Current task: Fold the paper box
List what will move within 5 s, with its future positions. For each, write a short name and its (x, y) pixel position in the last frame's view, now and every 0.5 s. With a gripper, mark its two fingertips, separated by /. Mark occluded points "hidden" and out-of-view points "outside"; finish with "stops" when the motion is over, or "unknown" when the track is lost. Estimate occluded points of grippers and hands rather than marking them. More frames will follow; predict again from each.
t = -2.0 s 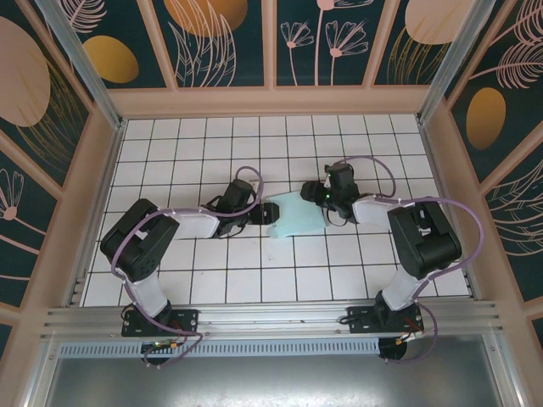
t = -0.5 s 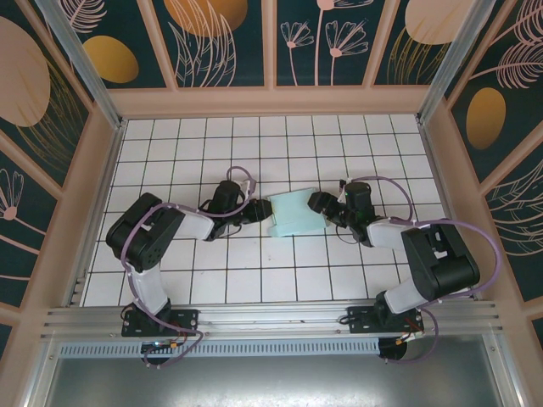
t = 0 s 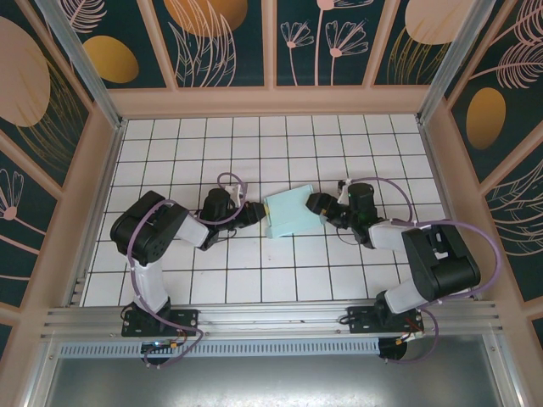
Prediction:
light blue paper box: (294, 212) (293, 211) (296, 205) (308, 191) (314, 183) (311, 185) (310, 186) (307, 186) (295, 188) (288, 211) (291, 217)
robot's left gripper: (265, 211)/(267, 210) (263, 213)/(267, 211) (250, 200)/(264, 199) (263, 179)/(287, 204) (275, 191)/(289, 214) (277, 187)/(292, 204) (281, 192)/(290, 203) (283, 197)/(287, 204) (271, 200)/(277, 207) (263, 223)/(267, 231) (266, 222)/(270, 229)
robot's right gripper: (308, 201)/(321, 209) (302, 197)/(308, 203) (305, 197)/(310, 202) (327, 176)/(331, 181) (333, 167)/(334, 174) (330, 175)/(330, 183) (328, 176)/(328, 184) (327, 176)/(327, 186) (333, 167)/(343, 176) (322, 187)/(342, 181) (310, 202)/(323, 189)

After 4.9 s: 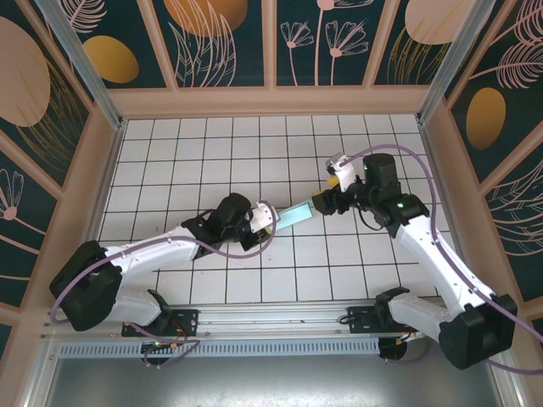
light blue paper box: (290, 217) (293, 215) (294, 216) (294, 215) (297, 211) (298, 209) (298, 209) (295, 209) stops
robot's left gripper: (265, 222)/(269, 230) (268, 217)/(271, 225) (270, 217)/(272, 224) (272, 215)/(274, 223) (276, 209)/(279, 216) (278, 207)/(282, 214) (277, 205)/(280, 212) (267, 202)/(278, 218) (256, 191)/(277, 207) (260, 205)/(271, 210) (256, 203)/(261, 205)
robot's right gripper: (312, 196)/(327, 183) (313, 206)/(322, 197) (318, 202)/(324, 196) (320, 202)/(320, 202) (322, 195)/(322, 195) (324, 193)/(324, 193) (323, 195)/(323, 195) (321, 195)/(321, 195) (318, 196)/(318, 196) stops

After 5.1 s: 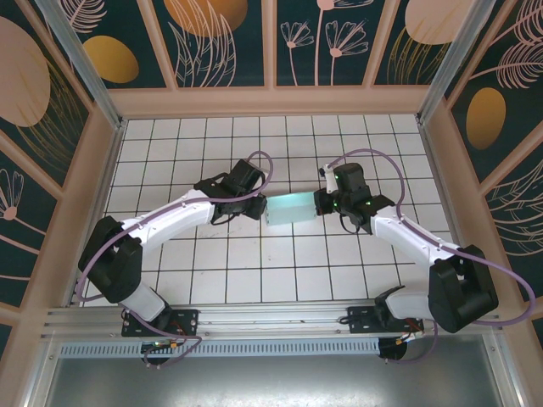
robot's left gripper: (257, 203)/(261, 205) (259, 201)/(264, 203) (263, 200)/(263, 200) (266, 199)/(266, 199) (266, 196)/(267, 196) (269, 195)/(269, 195) (270, 195)/(270, 195) (262, 195)/(268, 193) (253, 197)/(265, 195) (243, 196)/(260, 196) (251, 201)/(261, 203)

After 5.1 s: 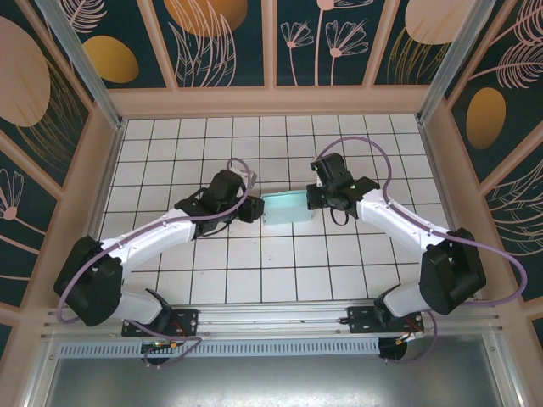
light blue paper box: (287, 208) (287, 207) (287, 207) (289, 209) (290, 213) (291, 216) (294, 216) stops
robot's left gripper: (252, 203)/(261, 205) (259, 195)/(263, 196) (262, 197)/(262, 197) (266, 199)/(266, 199) (267, 200)/(267, 200) (266, 205)/(266, 205) (267, 205)/(267, 205) (269, 197)/(270, 197) (272, 198)/(272, 198) stops
robot's right gripper: (314, 195)/(314, 195) (314, 195)/(314, 195) (314, 194)/(314, 194) (316, 194)/(317, 194) (317, 194)/(317, 194) (316, 203)/(317, 203) (318, 203)/(318, 203) (320, 199)/(320, 199) (323, 204)/(323, 204) (320, 208)/(323, 207) (312, 211)/(326, 205)

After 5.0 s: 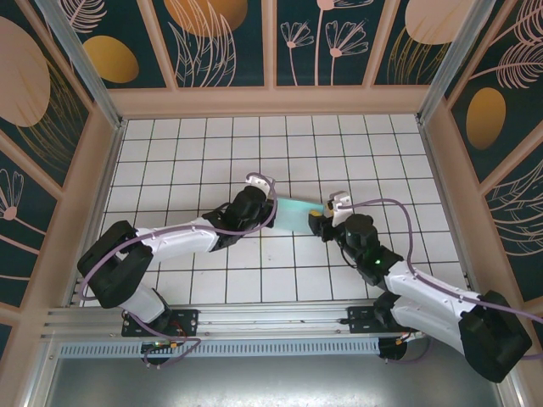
robot's left gripper: (273, 202)/(273, 202) (272, 203)/(272, 203) (272, 204)/(272, 204) (267, 206)/(273, 208) (256, 210)/(272, 217) (248, 198)/(272, 198) (267, 210)/(271, 210) stops
robot's right gripper: (312, 211)/(327, 205) (313, 197)/(337, 193) (308, 194)/(331, 194) (309, 202)/(331, 203) (310, 201)/(331, 203) (310, 202)/(331, 204) (310, 204)/(332, 206) (307, 192)/(328, 196) (301, 196)/(321, 199) (310, 203)/(332, 206) (309, 204)/(323, 206)

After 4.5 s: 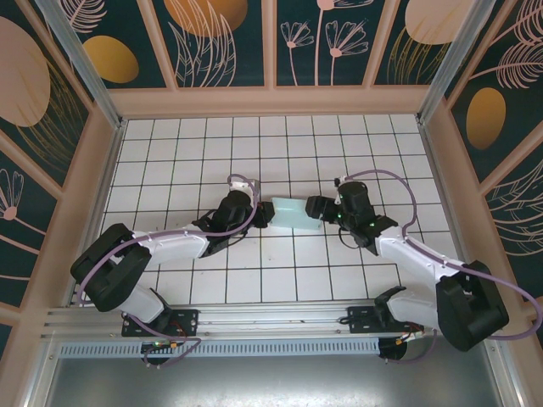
robot's left gripper: (268, 207)/(271, 207) (266, 206)/(271, 206) (266, 206)/(270, 206) (264, 204)/(268, 204) (264, 205)/(268, 205) (251, 207)/(271, 208) (233, 179)/(261, 176) (208, 196)/(235, 189) (207, 204)/(234, 198) (207, 207)/(234, 201) (205, 216)/(231, 208)
robot's right gripper: (310, 203)/(332, 206) (308, 204)/(323, 206) (323, 212)/(333, 214) (319, 200)/(340, 204) (310, 205)/(324, 207) (310, 203)/(330, 201) (299, 198)/(320, 181) (273, 211)/(280, 187) (274, 212)/(276, 200) (275, 205)/(277, 194) (261, 182)/(263, 170)

